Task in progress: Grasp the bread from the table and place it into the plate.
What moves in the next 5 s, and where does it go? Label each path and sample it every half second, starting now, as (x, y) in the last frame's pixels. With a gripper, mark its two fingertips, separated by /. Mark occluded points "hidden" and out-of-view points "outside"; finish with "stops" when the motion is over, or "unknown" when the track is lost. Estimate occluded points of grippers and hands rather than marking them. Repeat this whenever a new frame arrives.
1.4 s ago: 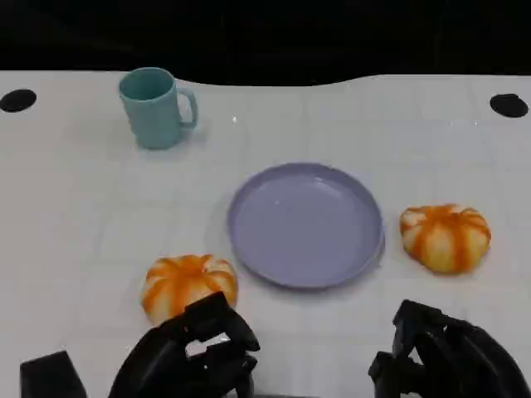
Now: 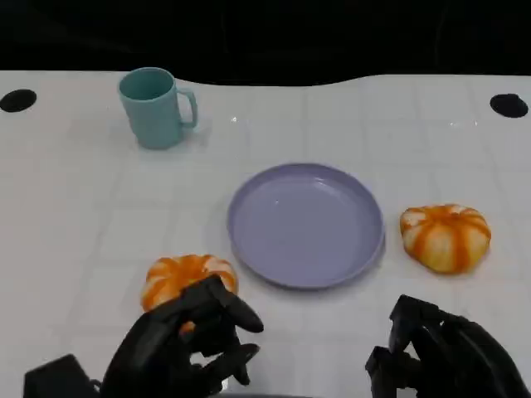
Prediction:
orange-striped bread roll: (189, 294) (189, 294) (189, 294) (189, 294) (189, 292) (188, 286) (186, 278) (181, 260) (176, 243) (190, 227) (230, 213)
left gripper: (256, 348)/(261, 328) (230, 343)/(247, 295) (203, 339)/(233, 261) (187, 337)/(224, 244) (187, 336)/(221, 251) (189, 323)/(216, 253) (190, 311)/(210, 253) (185, 299)/(202, 241) (180, 287)/(195, 229) (192, 273)/(206, 215) (228, 257)/(246, 199)

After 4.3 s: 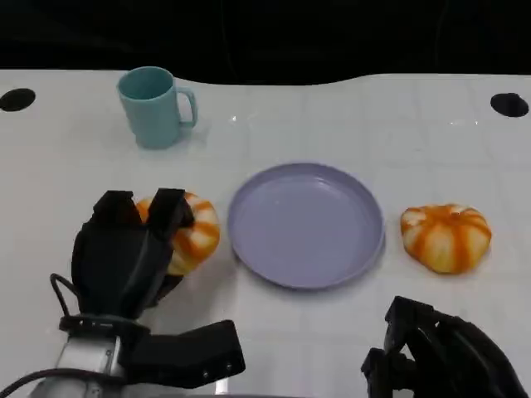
orange-striped bread roll: (173, 233) (214, 218) (255, 204) (287, 200) (285, 228) (280, 235) stops
left gripper: (178, 279)/(190, 221) (214, 263)/(230, 205) (250, 247)/(269, 189) (278, 240)/(304, 183) (280, 259)/(312, 191) (293, 261)/(313, 171) (294, 272)/(306, 194) (275, 304)/(280, 257) (256, 336)/(255, 320) (248, 351)/(244, 348) (247, 355)/(244, 351)
right gripper: (364, 369)/(387, 352) (365, 374)/(388, 356) (366, 378)/(389, 361) (366, 384)/(390, 366) (364, 385)/(388, 368) (363, 379)/(387, 363) (363, 378)/(387, 362) (363, 379)/(387, 362) (363, 379)/(387, 362) (365, 380)/(389, 363) (369, 381)/(393, 364)

